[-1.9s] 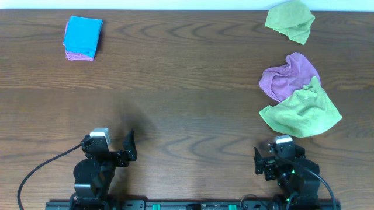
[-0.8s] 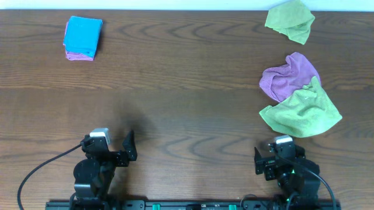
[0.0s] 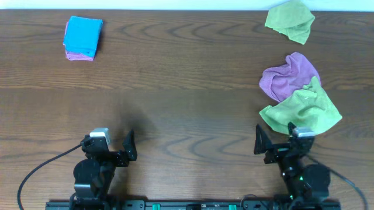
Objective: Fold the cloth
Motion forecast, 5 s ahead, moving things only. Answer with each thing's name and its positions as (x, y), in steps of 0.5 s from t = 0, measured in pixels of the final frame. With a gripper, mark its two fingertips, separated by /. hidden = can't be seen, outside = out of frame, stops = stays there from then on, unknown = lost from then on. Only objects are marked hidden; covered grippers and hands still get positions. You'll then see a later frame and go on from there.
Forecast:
light green cloth: (302, 112) (302, 112) (302, 112) (302, 112) (302, 112) (302, 112) (301, 113) (296, 112) (274, 98) (195, 104) (187, 139)
robot's right gripper: (258, 125)/(287, 124) (262, 112)/(281, 118) (250, 94)/(274, 103) (260, 88)/(286, 93) (268, 98)/(293, 102) (306, 104)/(329, 116) (306, 116)/(313, 120) (305, 116)/(305, 116) (281, 74)/(281, 74) (234, 86)/(253, 86) (226, 108)/(252, 106)

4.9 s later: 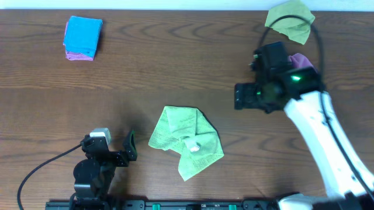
light green cloth: (187, 139) (187, 139) (187, 139) (187, 139) (187, 139) (187, 139) (188, 140) (188, 133) (191, 127) (199, 128) (199, 128)
robot's right gripper: (235, 102)/(264, 102) (197, 140)/(217, 127) (192, 153)/(203, 144) (191, 161)/(203, 150) (193, 161)/(204, 151) (191, 162)/(198, 155) (196, 159)/(198, 157) (192, 140)/(192, 140) (235, 88)/(255, 88) (229, 107)/(233, 107) (198, 89)/(198, 89)

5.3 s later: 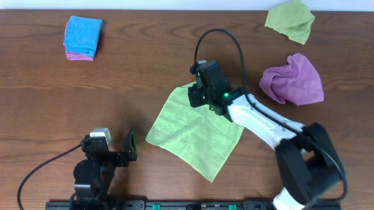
light green cloth: (199, 128) (199, 128) (198, 125) (198, 126) (198, 126) (198, 126) (197, 125) (189, 122) (186, 121) stops
robot's right gripper: (192, 91)/(192, 91) (188, 91)/(188, 91) (181, 72)/(181, 72) (188, 93)/(188, 93) (220, 87)/(220, 87) (216, 100)/(216, 100) (209, 99)/(209, 99) (185, 96)/(185, 96) (181, 89)/(181, 89) (204, 87)/(204, 87) (218, 107)/(218, 107)

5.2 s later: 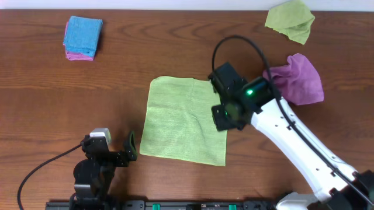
robot's left gripper: (105, 132)/(132, 131) (105, 132)/(132, 131) (116, 134)/(140, 134) (128, 136)/(148, 137) (137, 141)/(156, 144) (138, 142)/(156, 145) (124, 154)/(145, 150) (130, 154)/(149, 154) (134, 149)/(152, 148) (137, 150)/(151, 150) (141, 150)/(150, 149)
robot's right gripper: (226, 123)/(226, 123) (232, 150)/(234, 149) (225, 171)/(250, 161) (222, 171)/(249, 159) (217, 164)/(244, 152) (218, 167)/(244, 157) (220, 160)/(246, 151) (227, 146)/(251, 142) (225, 154)/(239, 152) (223, 153)/(236, 151) (223, 153)/(235, 152)

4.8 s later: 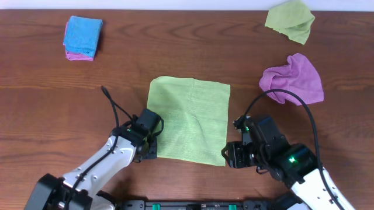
light green cloth: (186, 121) (186, 121) (186, 121) (186, 121) (186, 120) (187, 111) (186, 100) (186, 100) (186, 97) (187, 88) (187, 93)
robot's left gripper: (139, 150)/(150, 150) (142, 150)/(150, 149) (142, 150)/(150, 149) (147, 150)/(148, 149) (147, 155)/(147, 155) (155, 117)/(155, 117) (151, 89)/(151, 89) (150, 92)/(151, 92) (151, 80)/(151, 80) (152, 87)/(153, 87) (150, 100)/(151, 100)
robot's right gripper: (223, 153)/(236, 151) (217, 159)/(229, 159) (219, 164)/(228, 164) (220, 162)/(220, 162) (228, 152)/(228, 152) (223, 126)/(223, 126) (226, 88)/(226, 88) (227, 88)/(227, 88) (228, 81)/(228, 81) (231, 84)/(231, 84) (227, 99)/(227, 99)

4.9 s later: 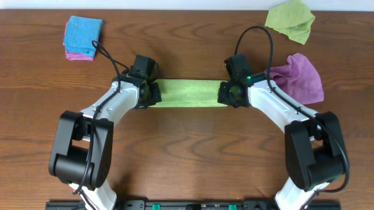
light green cloth: (187, 93) (187, 94) (186, 94) (186, 94) (185, 110) (185, 114) (185, 114) (185, 114) (185, 114) (183, 116) (224, 111)
robot's left gripper: (151, 99)/(151, 99) (137, 98)/(161, 92) (148, 86)/(148, 86) (155, 95)/(156, 95) (153, 113)/(153, 113) (149, 115)/(150, 115) (147, 108)/(148, 108) (147, 116)/(147, 116) (147, 116)/(148, 116) (148, 117)/(148, 117) (141, 99)/(142, 99)
robot's right gripper: (227, 98)/(227, 98) (217, 97)/(238, 101) (224, 81)/(224, 81) (218, 98)/(218, 98) (222, 117)/(222, 117) (226, 118)/(226, 118) (233, 97)/(248, 99) (225, 108)/(243, 115) (218, 109)/(233, 116) (215, 121)/(215, 121) (254, 107)/(254, 107)

